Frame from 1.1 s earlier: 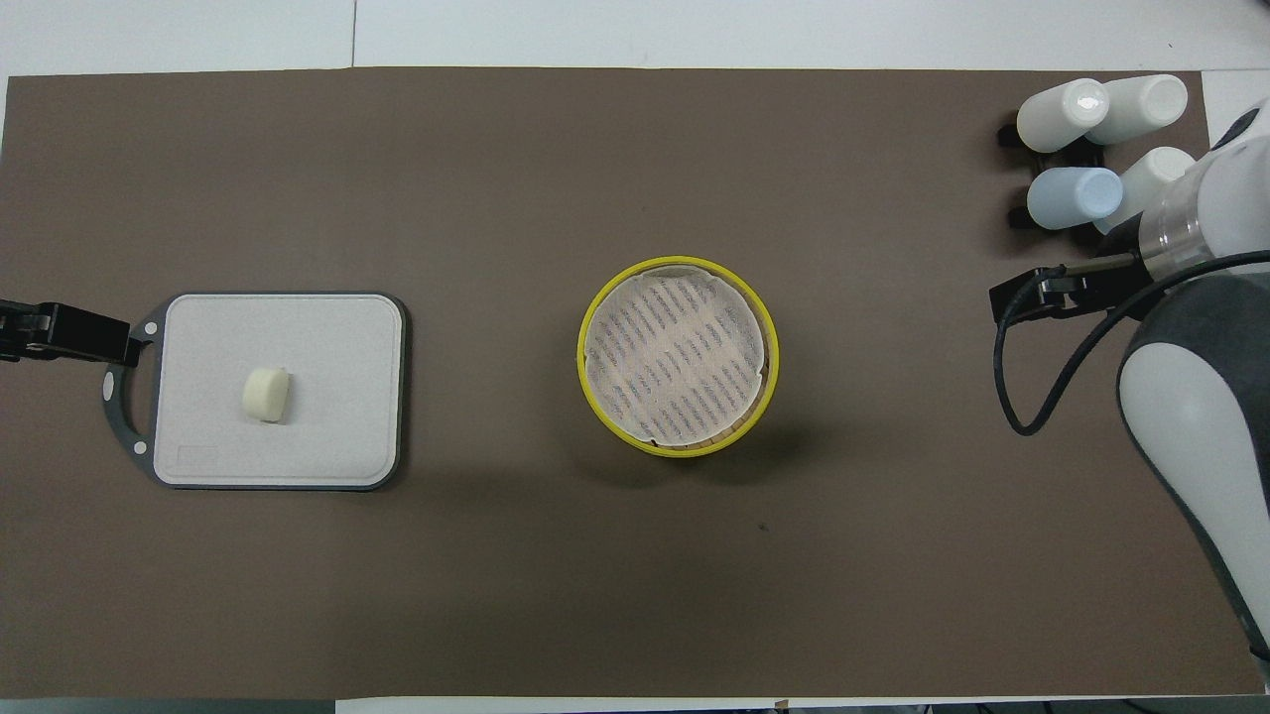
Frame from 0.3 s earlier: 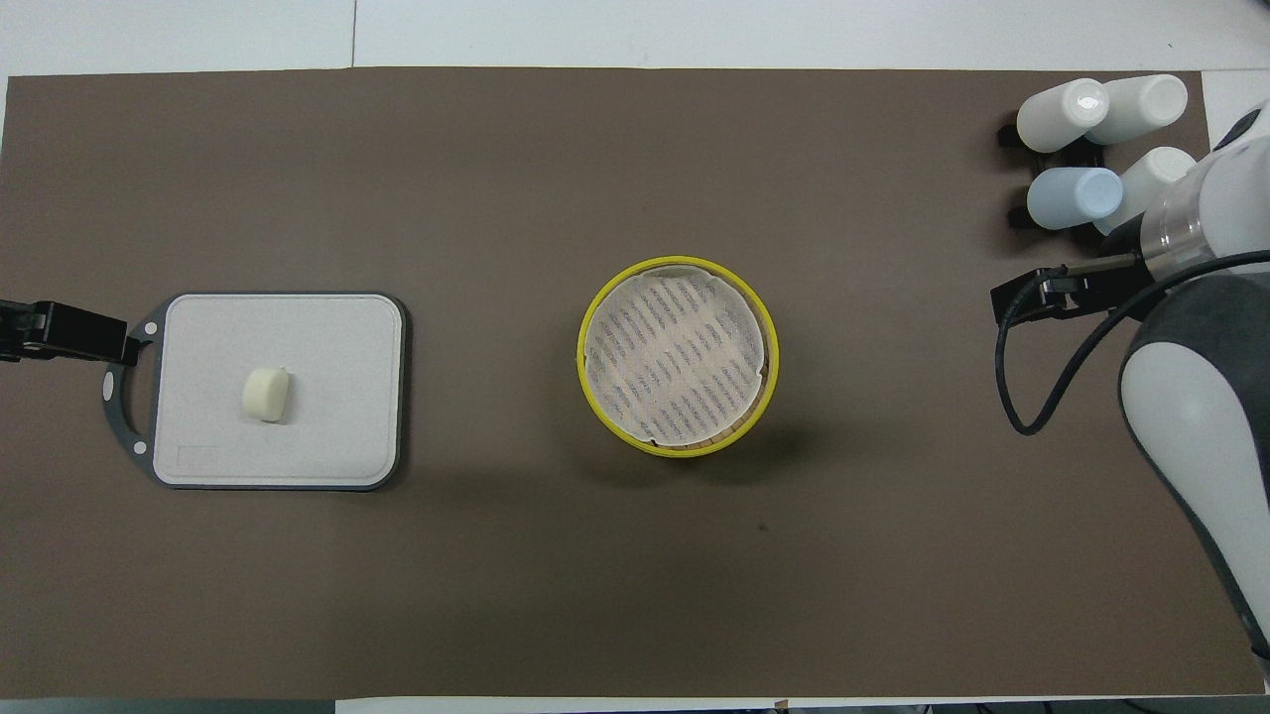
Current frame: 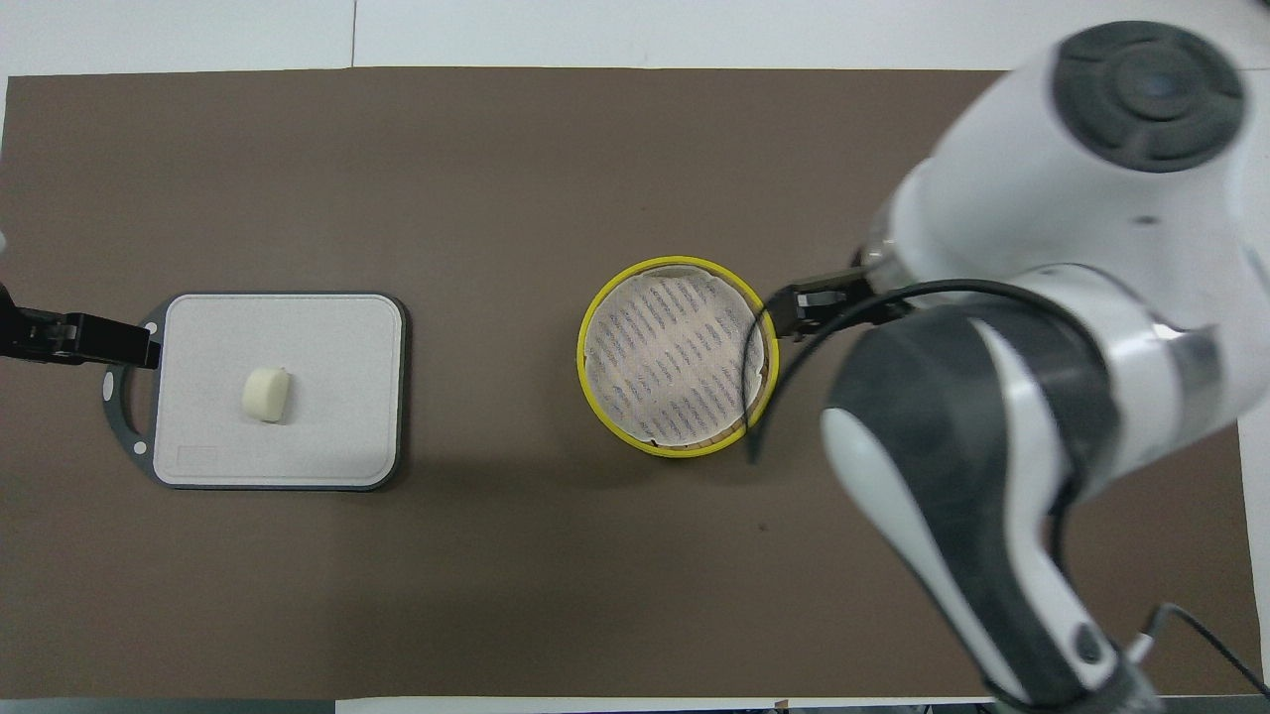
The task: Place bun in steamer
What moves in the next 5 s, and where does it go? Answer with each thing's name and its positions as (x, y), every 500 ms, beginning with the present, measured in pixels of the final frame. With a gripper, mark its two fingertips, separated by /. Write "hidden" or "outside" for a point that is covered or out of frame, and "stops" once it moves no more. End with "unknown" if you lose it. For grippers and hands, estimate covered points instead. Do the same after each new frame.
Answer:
pale cream bun: (266, 393) (266, 393) (266, 393) (264, 389) (260, 371) hidden hidden hidden (661, 359) hidden hidden
yellow-rimmed steamer lid: (679, 355) (679, 355) (679, 355) (679, 355) (790, 334) (1081, 253) (1055, 250) (1022, 250) (946, 259) (751, 302) (685, 345)
robot's left gripper: (146, 354)/(44, 349) (264, 407)/(191, 398) (287, 401)/(239, 394) (273, 394)/(251, 391) (332, 306)/(306, 311) (653, 343)/(628, 352) (673, 362)/(650, 370) (688, 356)/(621, 382) (376, 309)/(285, 336) (165, 345)/(67, 352) (151, 346)/(46, 350)
robot's right gripper: (897, 313)/(799, 329) (611, 331)/(533, 338) (607, 362)/(546, 370) (592, 381)/(584, 383) (788, 319)/(780, 321) (967, 301)/(959, 304) (949, 312)/(941, 315) (949, 313)/(941, 316) (797, 287)/(789, 289) (597, 354)/(589, 356) (595, 372)/(587, 373)

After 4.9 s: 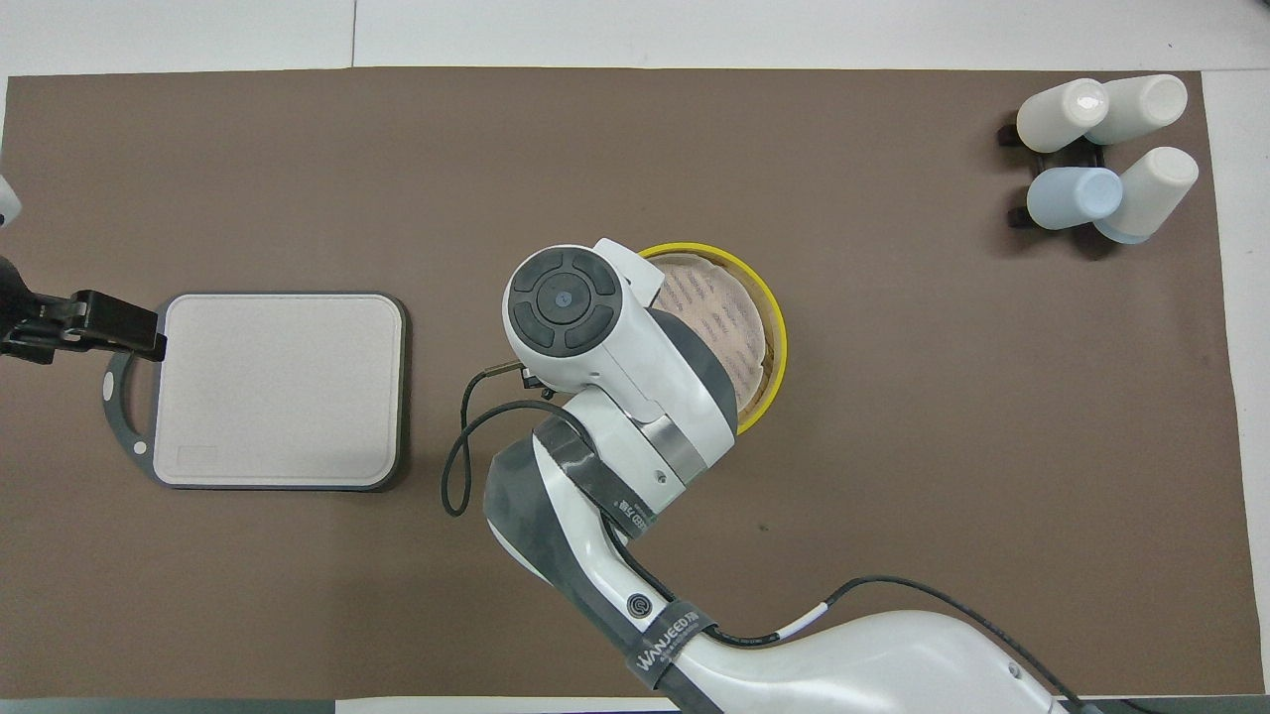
robot's left gripper: (152, 347)/(48, 351) (135, 341)/(27, 345) stops
robot's right gripper: (593, 369)/(585, 371) (597, 379)/(589, 380) (590, 371)/(583, 372) (584, 365)/(577, 366) (587, 342)/(550, 350) (613, 338)/(536, 352) (817, 308)/(728, 307) (1080, 338)/(977, 339) (1094, 341)/(996, 344) (1109, 329)/(1011, 333) (1115, 326)/(1018, 335)

